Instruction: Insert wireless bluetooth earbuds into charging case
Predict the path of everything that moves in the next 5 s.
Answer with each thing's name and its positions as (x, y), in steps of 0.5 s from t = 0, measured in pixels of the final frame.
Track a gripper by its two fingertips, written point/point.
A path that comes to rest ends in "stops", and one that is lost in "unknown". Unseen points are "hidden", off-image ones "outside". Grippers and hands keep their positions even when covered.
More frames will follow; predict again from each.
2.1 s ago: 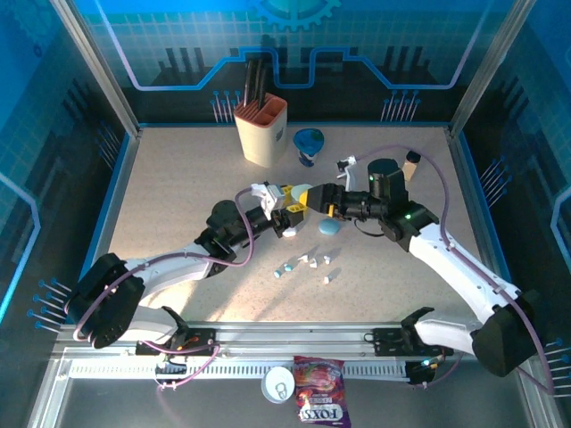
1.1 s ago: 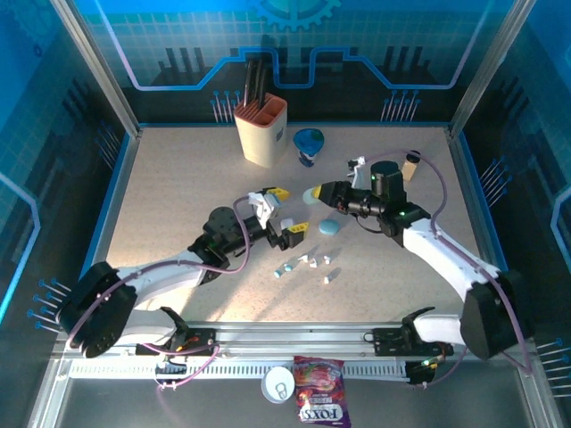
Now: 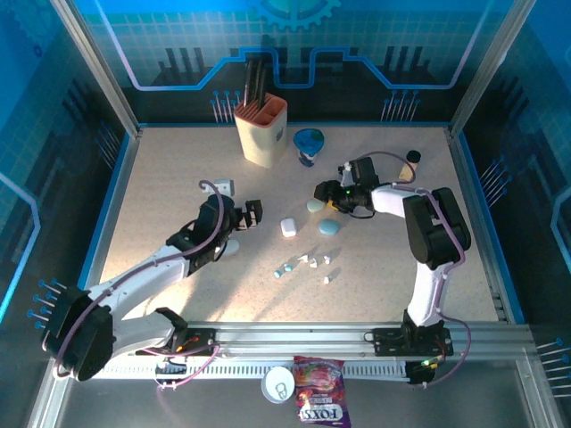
blue earbud case: (328, 226) (328, 226) (328, 231) (332, 241) (334, 244) (335, 246) (335, 246) (335, 246) (335, 246) (335, 244) (335, 241)
robot's left gripper: (224, 203)/(255, 202) (231, 211)/(260, 206) (234, 211)/(263, 205) (236, 210)/(265, 205) (242, 211)/(270, 207) (290, 208)/(308, 227) (336, 219)/(336, 245) (339, 231)/(338, 253) (339, 238)/(338, 256) (339, 242)/(338, 253) (336, 233)/(336, 246)
robot's right gripper: (318, 192)/(330, 199) (318, 201)/(340, 204) (311, 221)/(330, 221) (312, 232)/(334, 230) (317, 232)/(340, 229) (349, 218)/(371, 224) (382, 220)/(402, 232) (384, 222)/(403, 235) (385, 222)/(403, 234) (383, 221)/(401, 234) (370, 220)/(383, 232)

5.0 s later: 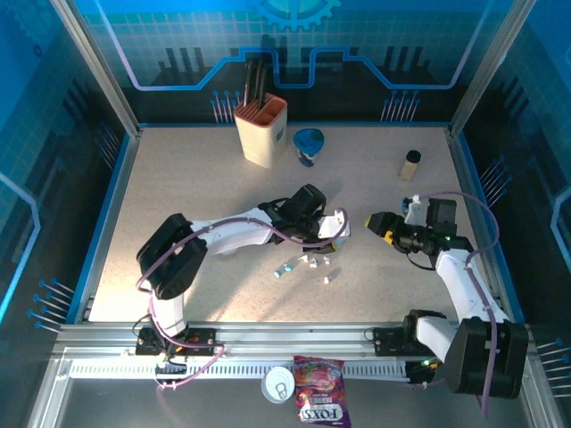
blue earbud case: (335, 241) (334, 235) (334, 231) (333, 231) (335, 218) (335, 204) (330, 205) (327, 207) (325, 209) (317, 212) (313, 214)
robot's left gripper: (336, 233)/(336, 246) (337, 228)/(338, 241) (338, 228)/(340, 241) (337, 228)/(339, 243) (319, 209)/(331, 241) (325, 200)/(334, 227) (332, 200)/(337, 223) (332, 203)/(335, 220) (332, 204)/(334, 217) (321, 208)/(323, 220) (316, 215)/(318, 226)
robot's right gripper: (370, 220)/(384, 232) (342, 228)/(353, 236) (339, 228)/(346, 234) (342, 229)/(345, 232) (346, 214)/(348, 216) (349, 194)/(348, 197) (340, 199)/(339, 203) (339, 201)/(338, 205) (339, 199)/(337, 206) (332, 199)/(345, 194) (314, 219)/(331, 196)

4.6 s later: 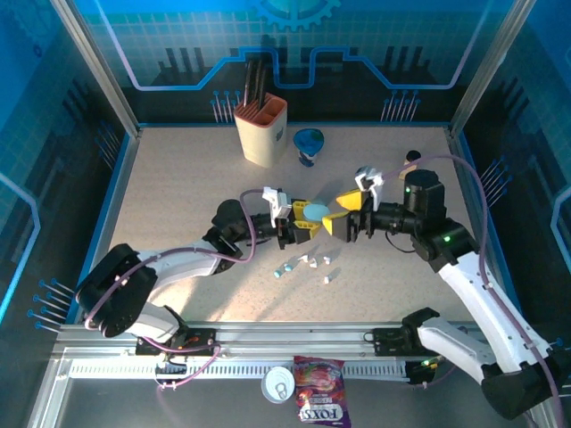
blue earbud case: (316, 212) (312, 215) (309, 217) (289, 205) (267, 188) (244, 172) stops
robot's left gripper: (319, 211)/(321, 223) (316, 215)/(318, 226) (312, 219)/(314, 230) (293, 208)/(297, 218) (258, 183)/(263, 191) (248, 176)/(254, 184) stops
robot's right gripper: (325, 211)/(340, 196) (314, 215)/(332, 193) (318, 198)/(340, 180) (324, 186)/(345, 173) (311, 222)/(329, 221) (283, 265)/(299, 264) (271, 267)/(288, 268) (269, 254)/(286, 255) (273, 250)/(289, 251) (269, 244)/(285, 244) (273, 250)/(285, 250)

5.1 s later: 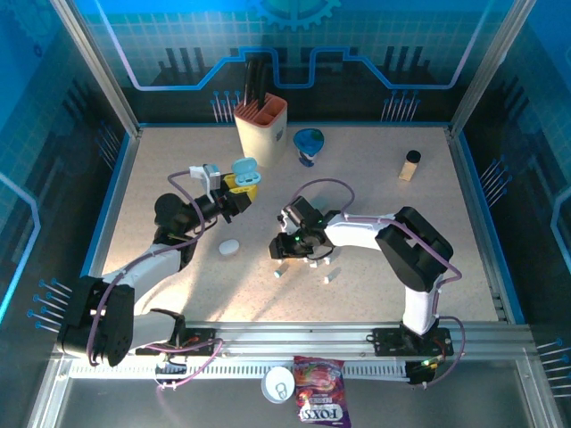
blue earbud case: (246, 172) (246, 172) (246, 172) (246, 172) (255, 181) (264, 191) (273, 200) (276, 208) (279, 216) (274, 208) (269, 200)
robot's left gripper: (251, 177)/(256, 184) (251, 177)/(256, 184) (251, 177)/(256, 184) (251, 177)/(256, 184) (252, 178)/(257, 185) (254, 179)/(258, 186) (276, 202)/(279, 212) (283, 218)/(285, 229) (283, 219)/(284, 230) (282, 218)/(284, 229) (277, 206)/(280, 217)
robot's right gripper: (274, 250)/(284, 250) (274, 252)/(282, 252) (273, 252)/(279, 252) (274, 252)/(278, 252) (306, 237)/(309, 237) (337, 238)/(339, 238) (332, 212)/(333, 212) (296, 206)/(297, 205) (289, 211)/(290, 211) (283, 217)/(295, 205) (314, 209)/(331, 201)

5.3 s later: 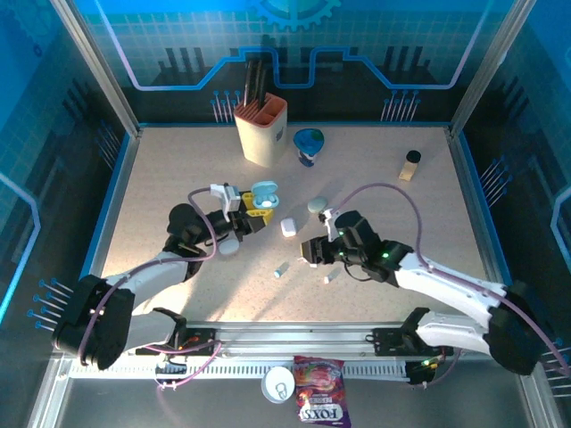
blue earbud case: (265, 195) (242, 177) (239, 174) (237, 174) (238, 174) (243, 176) (250, 178) (271, 190) (293, 204) (294, 200) (296, 200)
blue earbud: (270, 200) (249, 181) (246, 178) (245, 178) (246, 178) (251, 180) (257, 182) (277, 192) hidden hidden hidden
robot's left gripper: (268, 198)/(272, 208) (246, 179)/(252, 187) (243, 178)/(249, 185) (242, 177)/(249, 184) (243, 177)/(250, 185) (243, 177)/(250, 184) (247, 178)/(254, 185) (274, 192)/(281, 199) (296, 206)/(303, 215) (297, 201)/(305, 209) (297, 200)/(305, 207)
robot's right gripper: (305, 240)/(319, 237) (269, 260)/(282, 256) (263, 265)/(274, 261) (268, 268)/(279, 264) (272, 270)/(282, 266) (279, 267)/(284, 266) (287, 251)/(291, 249) (293, 202)/(297, 201) (294, 193)/(298, 192) (298, 191)/(302, 190) (292, 194)/(297, 193)

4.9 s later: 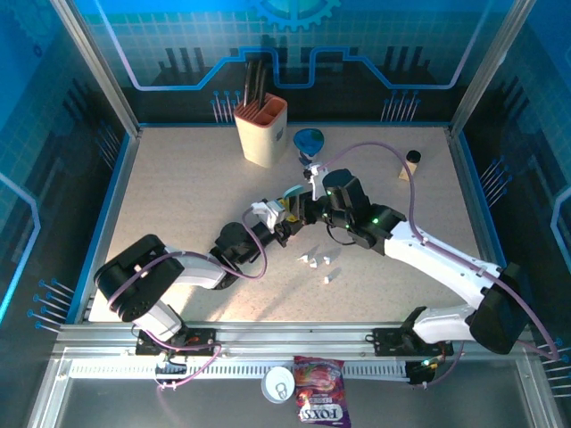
blue earbud case: (295, 200) (296, 200) (294, 199) (294, 204) (294, 208) (295, 209) (295, 209) (317, 219) (331, 237) (336, 237) (336, 237)
robot's left gripper: (297, 201)/(305, 209) (297, 201)/(305, 209) (296, 200)/(304, 208) (298, 209)/(305, 217) (295, 205)/(302, 213) (299, 205)/(306, 213) (297, 201)/(305, 212) (287, 204)/(307, 230) (282, 211)/(302, 239) (254, 202)/(283, 213) (212, 236)/(240, 221)
robot's right gripper: (293, 194)/(297, 193) (289, 196)/(299, 195) (299, 188)/(310, 186) (292, 186)/(302, 184) (297, 192)/(317, 190) (293, 203)/(304, 207) (296, 199)/(301, 203) (322, 209)/(325, 210) (336, 230)/(338, 232) (342, 216)/(357, 222) (326, 211)/(344, 213)

